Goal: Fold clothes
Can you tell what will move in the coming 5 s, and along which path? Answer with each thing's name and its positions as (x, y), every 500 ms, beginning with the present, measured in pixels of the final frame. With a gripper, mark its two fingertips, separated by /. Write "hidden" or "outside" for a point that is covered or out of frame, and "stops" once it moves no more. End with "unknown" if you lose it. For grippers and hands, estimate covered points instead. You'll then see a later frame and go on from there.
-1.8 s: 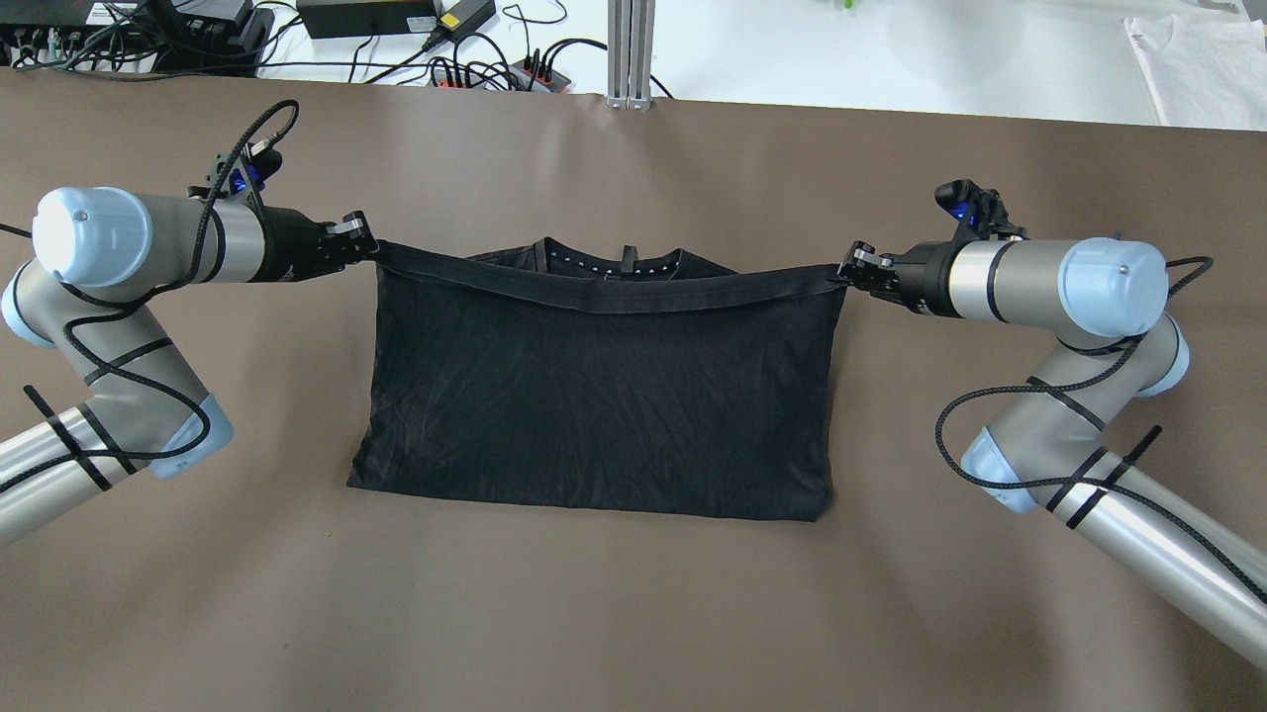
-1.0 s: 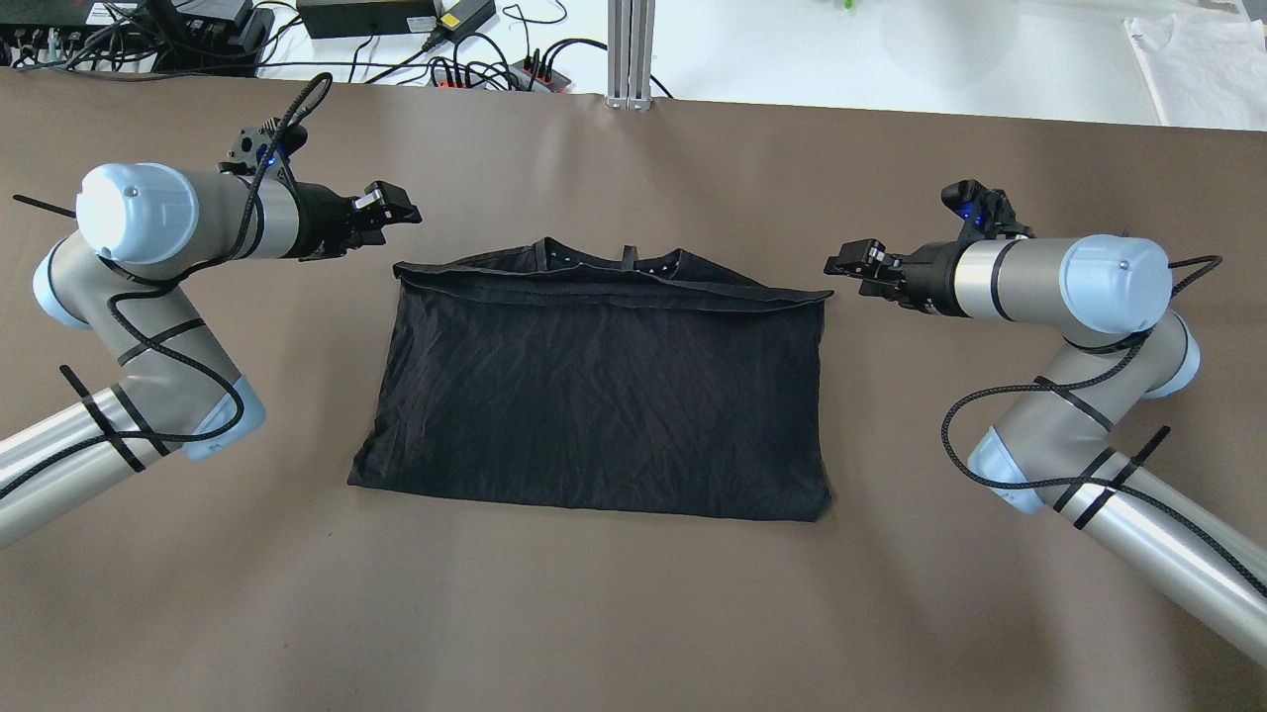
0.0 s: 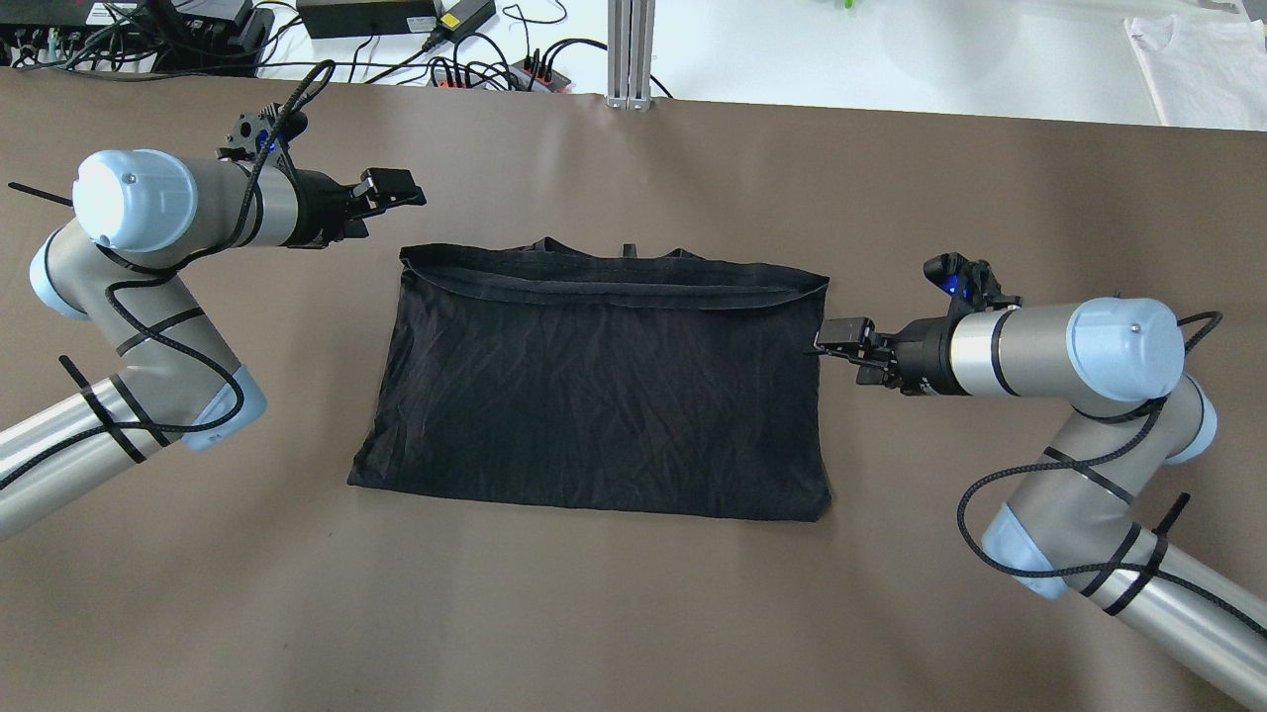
black folded T-shirt: (600, 384) (600, 384) (600, 384) (600, 384) (600, 384) (608, 402) (615, 445) (621, 509) stops
robot's left gripper: (368, 226)/(421, 197) (371, 217)/(424, 188) (375, 213)/(428, 184) (377, 211)/(430, 182) (376, 211)/(430, 182) (376, 210)/(429, 181) (375, 209)/(429, 181) (372, 206)/(427, 181) (375, 209)/(430, 184) (382, 265)/(438, 241) (340, 355)/(396, 331)
robot's right gripper: (803, 334)/(851, 362) (798, 409)/(848, 439) (784, 463)/(835, 492) (770, 494)/(815, 517) (777, 505)/(785, 509) (772, 521)/(775, 522) (751, 624)/(755, 626) outside (680, 693)/(731, 710) (721, 588)/(779, 617) (765, 492)/(820, 523)

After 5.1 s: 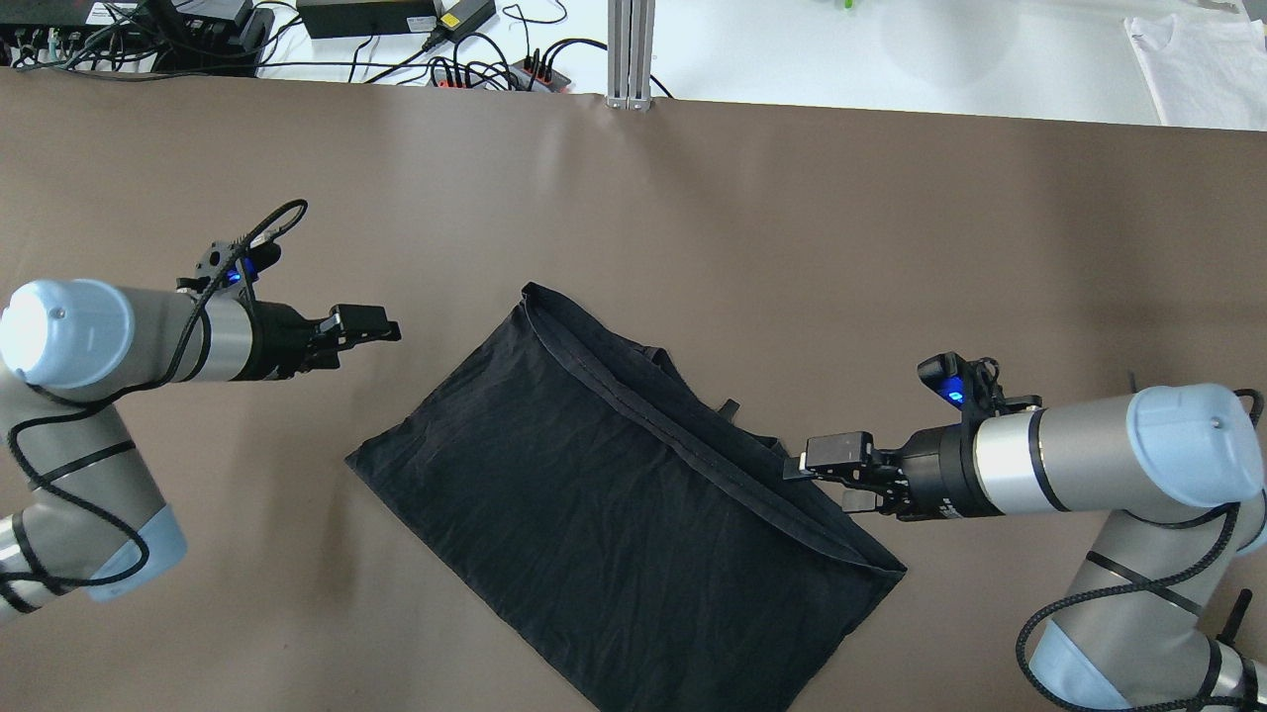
black folded T-shirt: (622, 518) (622, 518) (622, 518) (622, 518) (622, 518) (622, 518) (618, 513) (608, 490) (606, 465) (612, 451) (612, 443)
robot's left gripper: (330, 375)/(387, 351) (337, 434)/(395, 413) (336, 456)/(394, 438) (340, 468)/(397, 452) (352, 466)/(391, 455) (378, 455)/(379, 455) (374, 440)/(376, 440) (386, 345)/(387, 345) (472, 256)/(473, 256) (496, 236)/(498, 235) (499, 209)/(509, 206)
robot's right gripper: (776, 471)/(830, 502) (794, 439)/(846, 467) (797, 424)/(848, 453) stops

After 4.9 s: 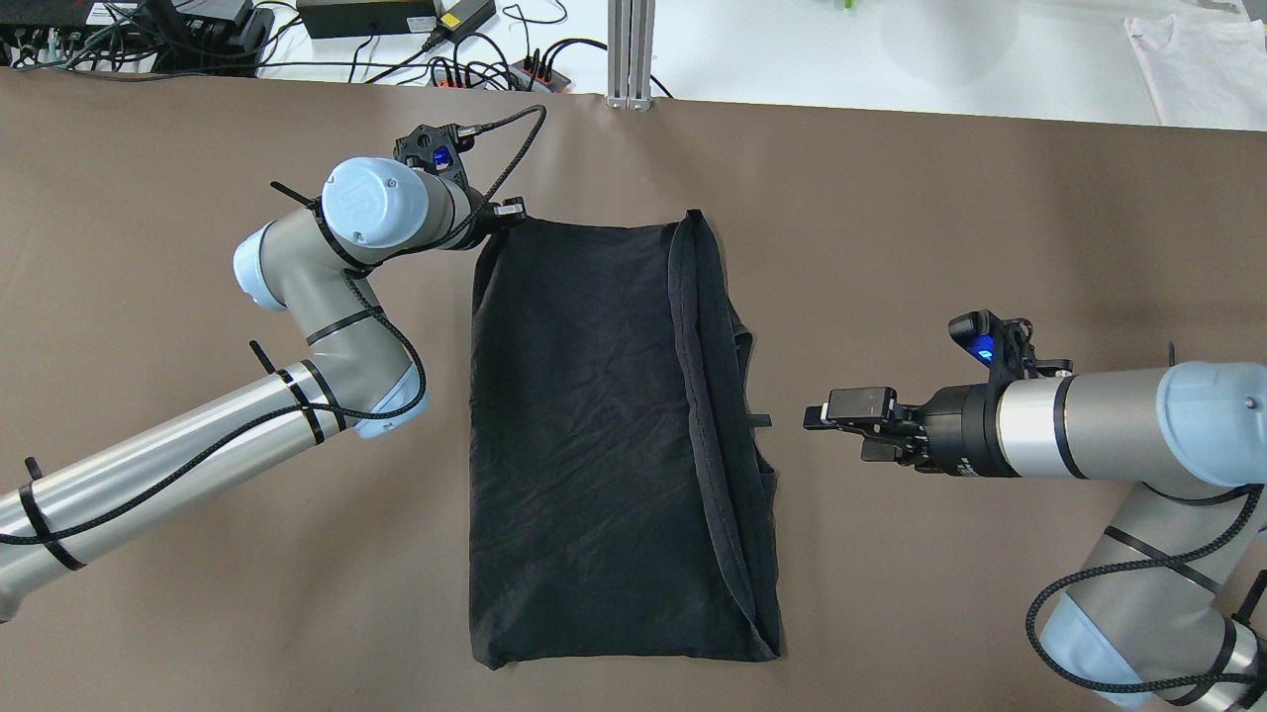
robot's left gripper: (499, 220)/(503, 219) (477, 185)/(523, 173) (451, 173)/(514, 158) (380, 190)/(444, 189) (366, 191)/(429, 190) (365, 196)/(428, 195) (366, 196)/(429, 195) (366, 197)/(429, 196) (365, 199)/(428, 198) (367, 199)/(430, 198) (379, 192)/(442, 191)
robot's right gripper: (799, 420)/(850, 450) (788, 405)/(839, 435) (732, 333)/(793, 361) (680, 267)/(743, 286) (633, 237)/(696, 251) (628, 250)/(689, 253) (647, 256)/(686, 256) (652, 253)/(687, 253) (656, 251)/(686, 251) (670, 251)/(683, 251) (683, 242)/(684, 242)

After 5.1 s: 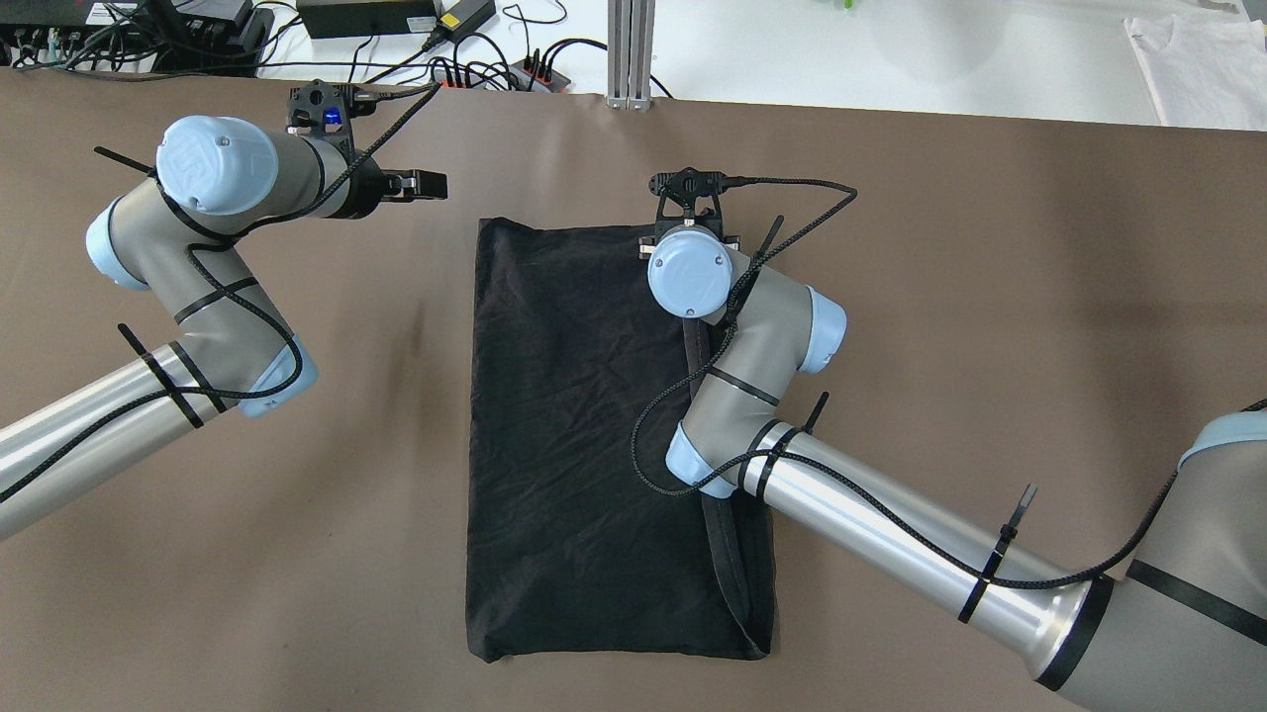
robot's right gripper: (687, 237)/(688, 237) (740, 239)/(741, 239) (740, 241)/(756, 239) (721, 257)/(782, 257) (723, 290)/(786, 292) (715, 298)/(777, 301) (725, 309)/(786, 311) (754, 324)/(816, 321) (792, 342)/(855, 336) (729, 326)/(793, 327) (707, 340)/(770, 343)

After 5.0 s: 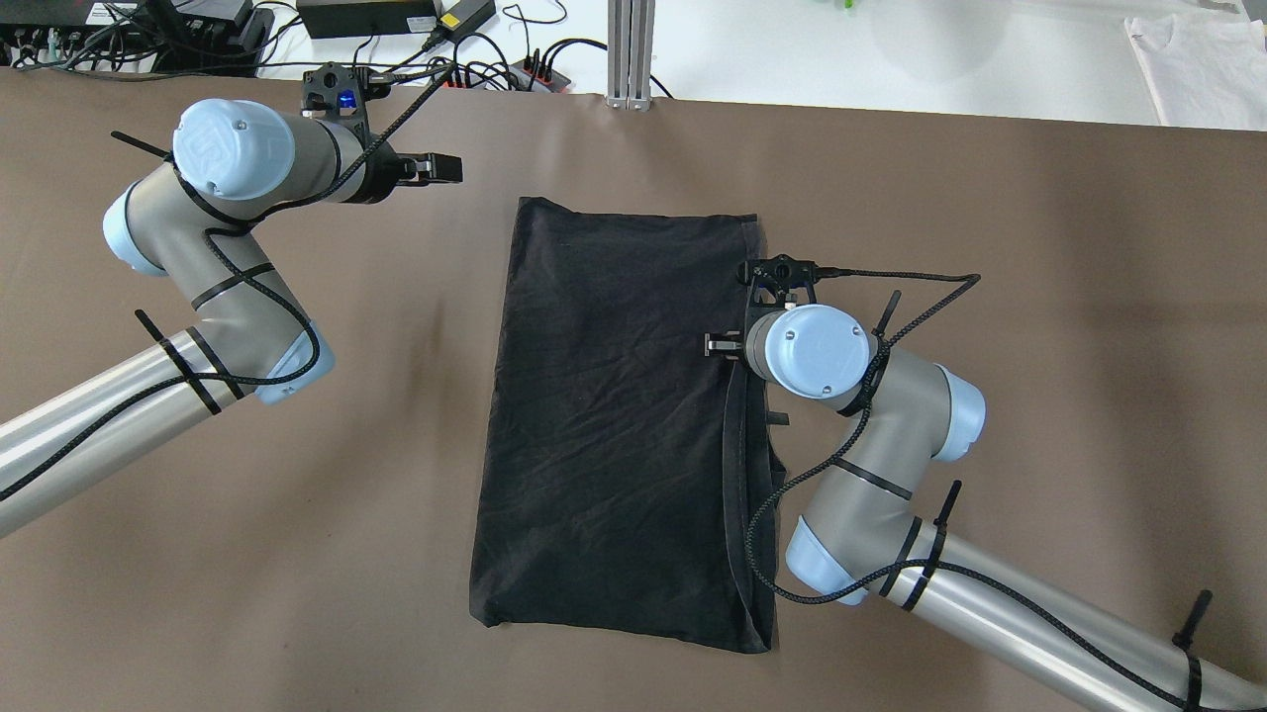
robot's right gripper: (707, 340)/(770, 343) (752, 377)/(815, 379) (767, 393)/(833, 393) (706, 364)/(771, 378) (662, 422)/(722, 438) (669, 453)/(728, 468) (694, 449)/(750, 467) (710, 434)/(760, 471) (721, 486)/(769, 529) (704, 538)/(757, 577) (698, 550)/(752, 587)

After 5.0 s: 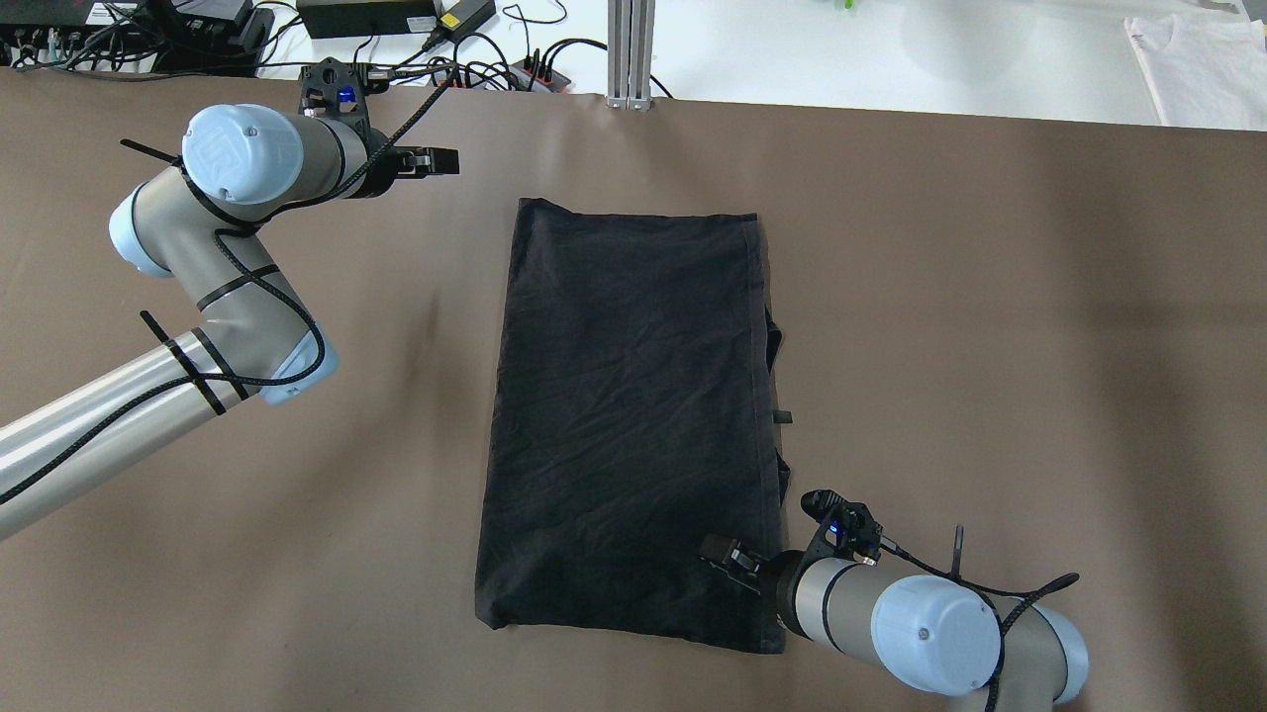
robot's left gripper: (386, 166)/(450, 165) (386, 165)/(450, 164) (385, 166)/(449, 165) (381, 167)/(445, 166) (390, 170)/(454, 165) (454, 300)/(512, 274) (452, 463)/(508, 437) (441, 539)/(498, 515) (432, 579)/(490, 558) (429, 589)/(488, 570) (455, 580)/(474, 574)
robot's right gripper: (698, 550)/(752, 587) (689, 562)/(743, 598) (665, 569)/(718, 603) (666, 571)/(684, 583) (668, 568)/(672, 571) (665, 564)/(669, 567) stops

